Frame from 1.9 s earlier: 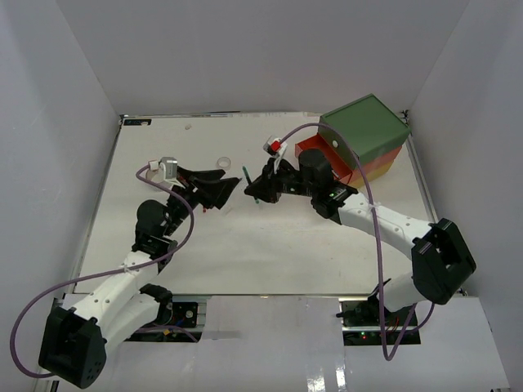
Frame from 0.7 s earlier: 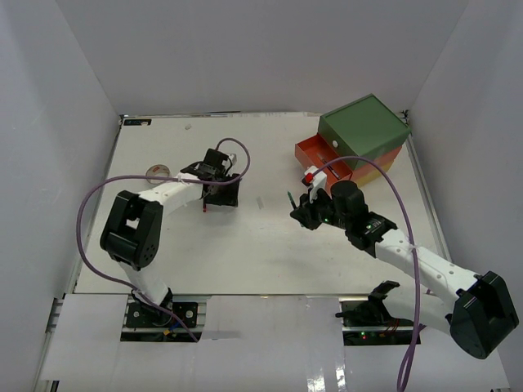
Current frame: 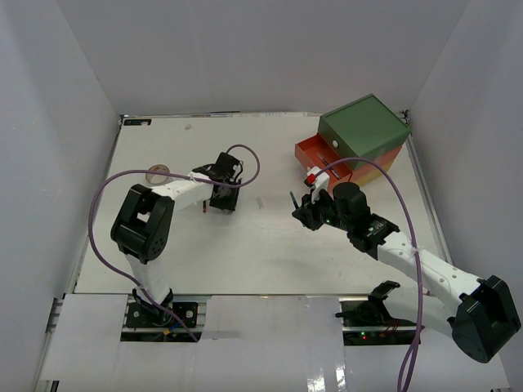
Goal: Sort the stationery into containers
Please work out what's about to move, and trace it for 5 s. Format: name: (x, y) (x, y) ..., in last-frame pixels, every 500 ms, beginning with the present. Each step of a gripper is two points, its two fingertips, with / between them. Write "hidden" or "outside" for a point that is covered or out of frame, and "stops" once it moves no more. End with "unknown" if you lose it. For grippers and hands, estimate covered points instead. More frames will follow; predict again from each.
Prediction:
green pen: (298, 209) (298, 209) (280, 210) (262, 211) (250, 202) (247, 192) (247, 187) (246, 185) (246, 183) (247, 181) (249, 177)
clear pen cap: (227, 211) (229, 212) (237, 185) (244, 156) (237, 154) (238, 154) (239, 156) (240, 157) (241, 158) (242, 157) (245, 154)
robot's left gripper: (223, 208)/(232, 210) (229, 211)/(232, 212) (239, 193)/(241, 194) (247, 155)/(249, 155) (237, 155)/(239, 156) (239, 156)/(241, 157) (240, 157)/(242, 157) (240, 158)/(243, 158) (241, 158)/(243, 159) (241, 158)/(244, 159) (237, 159)/(251, 164)
robot's right gripper: (293, 213)/(294, 211) (293, 213)/(294, 212) (286, 216)/(288, 215) (257, 218)/(258, 217) (243, 208)/(244, 207) (240, 198)/(242, 196) (240, 192)/(241, 190) (241, 190)/(242, 189) (240, 187)/(241, 186) (240, 185)/(242, 184) (242, 179)/(244, 178)

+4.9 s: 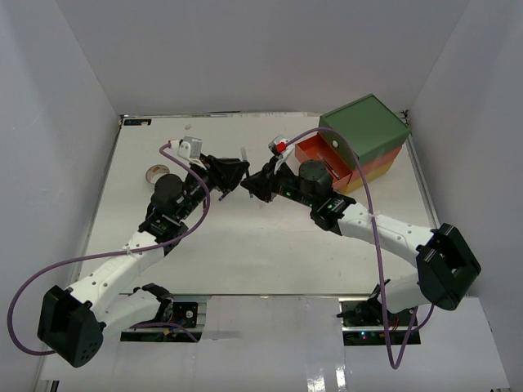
green pen: (248, 177) (251, 176) (263, 180) (263, 184) (263, 189) stops
clear pen cap: (244, 154) (247, 154) (257, 159) (256, 166) (255, 172) (254, 172) (254, 171) (256, 172) (255, 170) stops
robot's left gripper: (239, 159)/(248, 162) (234, 158)/(252, 164) (237, 146)/(254, 160) (256, 154)/(264, 174) (263, 167)/(266, 182) (264, 166)/(267, 181) (265, 168)/(266, 178) (266, 170)/(266, 174) (263, 166)/(264, 169) stops
robot's right gripper: (241, 181)/(243, 180) (244, 180)/(245, 178) (256, 184)/(257, 182) (256, 194)/(256, 192) (256, 197)/(256, 195) (256, 196)/(255, 194) (256, 197)/(255, 194) (256, 197)/(255, 195) (255, 194)/(255, 192) stops

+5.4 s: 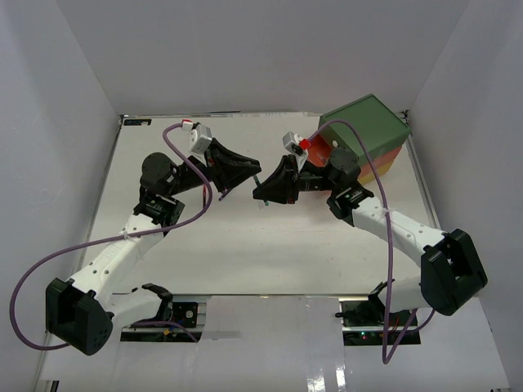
green pen: (259, 187) (259, 184) (258, 181) (258, 177) (260, 174) (260, 173) (261, 172) (265, 168) (270, 175) (270, 180) (270, 181)
clear pen cap: (251, 169) (250, 166) (248, 163) (248, 160) (248, 156) (248, 155) (253, 152) (259, 146) (264, 154) (263, 160) (263, 161)
robot's left gripper: (261, 166)/(262, 169) (259, 165)/(260, 168) (258, 161)/(259, 164) (258, 159)/(259, 162) (260, 157)/(261, 160) (260, 156)/(261, 158) (268, 168)/(270, 175) (270, 184)/(275, 196) (255, 166)/(264, 178) (250, 141)/(258, 153) (257, 146)/(261, 158)
robot's right gripper: (253, 193)/(252, 191) (251, 192)/(251, 190) (250, 186)/(250, 184) (252, 182)/(252, 180) (253, 179)/(253, 177) (253, 179)/(253, 177) (255, 180)/(255, 178) (258, 173)/(258, 171) (262, 181)/(263, 179) (263, 187)/(263, 185) (263, 188)/(263, 186)

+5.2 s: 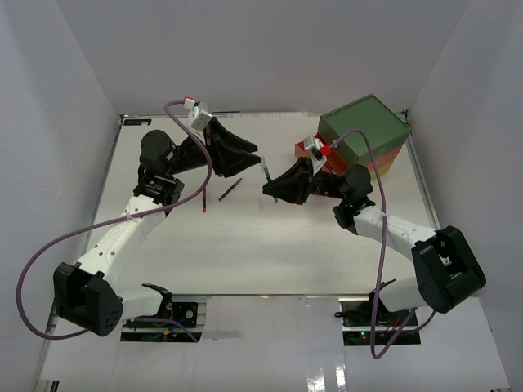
green pen: (270, 181) (270, 180) (270, 180) (270, 179) (270, 177) (270, 176) (270, 175) (271, 173) (271, 170) (274, 180) (292, 160)
clear pen cap: (263, 162) (263, 162) hidden hidden hidden hidden hidden hidden (266, 149) (266, 161) (284, 143)
robot's left gripper: (258, 147)/(261, 157) (267, 151)/(270, 159) (274, 156)/(276, 160) (275, 157)/(276, 159) (275, 152)/(276, 154) (274, 152)/(275, 154) (274, 153)/(275, 155) (274, 152)/(275, 154) (277, 153)/(280, 158) (276, 154)/(283, 167) (251, 147)/(269, 158)
robot's right gripper: (263, 188)/(263, 186) (263, 188)/(263, 186) (263, 187)/(263, 185) (263, 187)/(263, 185) (261, 182)/(261, 180) (262, 180)/(262, 179) (263, 181)/(263, 179) (263, 180)/(263, 178) (264, 177)/(265, 175) (267, 186)/(267, 184) (287, 169)/(288, 168)

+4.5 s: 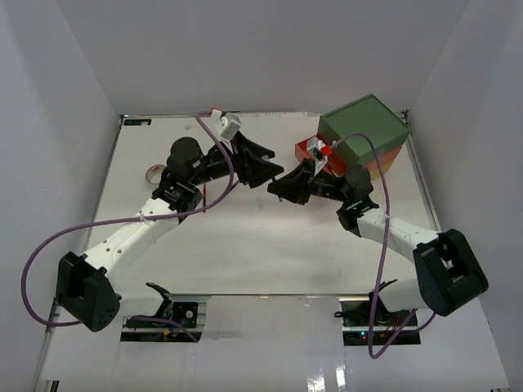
green pen: (274, 181) (294, 158) hidden hidden (328, 166) (328, 166) (328, 166) (328, 166) (328, 166) (328, 166) hidden
clear pen cap: (266, 162) (286, 142) hidden hidden (320, 154) (320, 154) (320, 154) (320, 154) (320, 154) (320, 154) hidden
red pen: (204, 198) (204, 198) (204, 198) (204, 198) (204, 198) (204, 198) (204, 198) (204, 198) (203, 197) (208, 171) (238, 167)
robot's left gripper: (275, 153)/(283, 167) (245, 147)/(265, 156) (221, 165)/(244, 169) (213, 169)/(238, 172) (212, 178)/(236, 181) (197, 193)/(217, 191) (198, 207)/(211, 205) (199, 209)/(207, 208) (202, 208)/(202, 208) (216, 174)/(217, 174) (234, 185)/(234, 185)
robot's right gripper: (268, 186)/(268, 185) (292, 165)/(293, 164) (319, 155)/(321, 154) (318, 161)/(325, 156) (306, 156)/(329, 143) (298, 186)/(318, 172) (297, 189)/(317, 175) (297, 190)/(318, 176) (298, 190)/(318, 175) (282, 189)/(299, 174) (249, 172)/(260, 158)

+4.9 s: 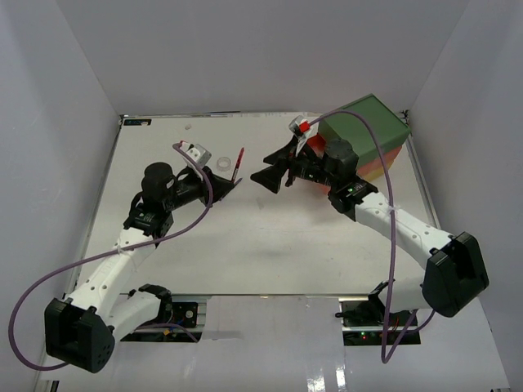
red pen: (237, 166) (243, 172) (244, 174) (244, 175) (244, 176) (243, 176) (243, 177) (240, 176) (227, 170) (207, 172) (202, 171)
robot's left gripper: (232, 183)/(233, 184) (237, 189)/(238, 189) (239, 190)/(239, 191) (239, 189)/(241, 193) (242, 182)/(249, 194) (249, 182)/(251, 187) (251, 185)/(252, 187) (250, 186)/(251, 187) (235, 177)/(236, 178) (210, 176)/(212, 176) (206, 174)/(208, 174)
robot's right gripper: (251, 175)/(263, 159) (244, 168)/(253, 156) (242, 168)/(245, 163) (241, 167)/(242, 166) (240, 170)/(241, 169) (238, 172)/(239, 170) (238, 172)/(238, 171) (243, 184)/(247, 175) (257, 187)/(272, 173) (248, 198)/(264, 189) (253, 201)/(263, 196)

